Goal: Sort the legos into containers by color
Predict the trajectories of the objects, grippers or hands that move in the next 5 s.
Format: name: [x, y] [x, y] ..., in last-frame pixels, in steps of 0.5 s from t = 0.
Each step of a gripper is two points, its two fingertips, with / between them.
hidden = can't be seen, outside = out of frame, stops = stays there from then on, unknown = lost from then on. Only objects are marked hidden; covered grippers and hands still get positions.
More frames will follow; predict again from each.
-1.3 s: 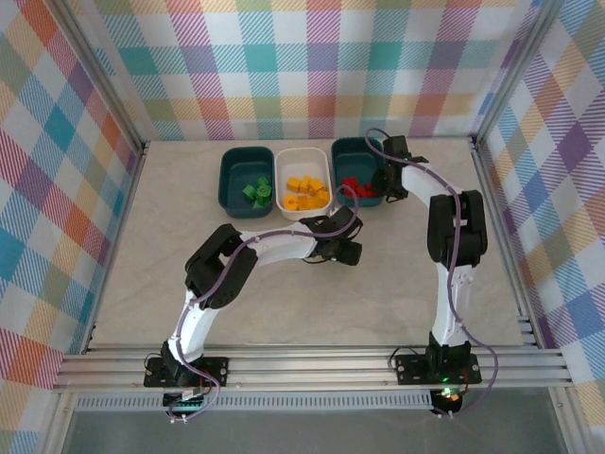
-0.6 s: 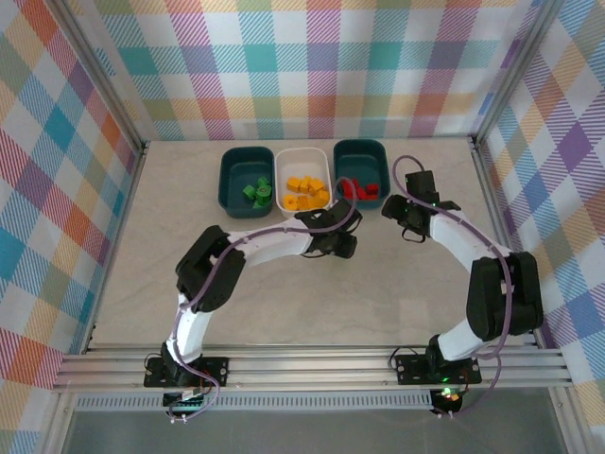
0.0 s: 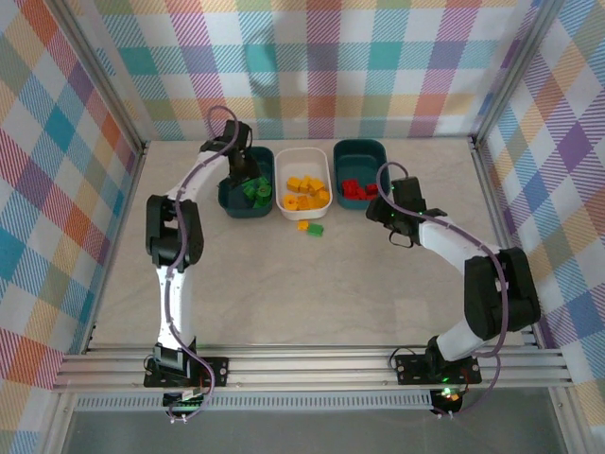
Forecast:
green lego block: [315, 229] [315, 229] hidden hidden hidden hidden hidden hidden hidden hidden [262, 183]
robot's left gripper: [242, 180]/[255, 175] [239, 187]/[261, 176] [228, 246]/[250, 232] [225, 250]/[247, 236] [225, 254]/[246, 240] [224, 255]/[246, 242] [216, 260]/[238, 244] [216, 285]/[236, 263] [213, 288]/[234, 266] [216, 290]/[237, 269] [227, 282]/[250, 265]
robot's right gripper: [373, 210]/[392, 219] [327, 227]/[351, 229] [305, 228]/[328, 226] [315, 232]/[333, 229] [319, 233]/[338, 230] [320, 232]/[332, 229] [320, 227]/[331, 224] [269, 191]/[279, 188] [258, 183]/[270, 179] [275, 200]/[296, 194] [298, 227]/[320, 226]

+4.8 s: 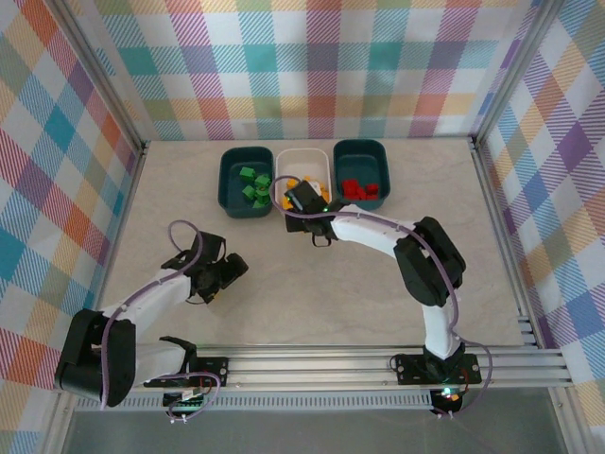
robot's left gripper: [219, 288]/[242, 270] [228, 280]/[251, 263] [228, 280]/[251, 262] [226, 263]/[250, 247] [222, 267]/[249, 250] [201, 238]/[227, 217] [181, 238]/[216, 230] [181, 232]/[213, 226] [189, 227]/[221, 222] stops
robot's right gripper: [295, 218]/[318, 215] [297, 225]/[314, 224] [302, 225]/[310, 224] [305, 190]/[314, 189] [302, 184]/[324, 183] [321, 182]/[355, 179] [367, 205]/[402, 197] [401, 220]/[434, 219] [400, 221]/[433, 221] [404, 215]/[436, 216] [404, 215]/[436, 217]

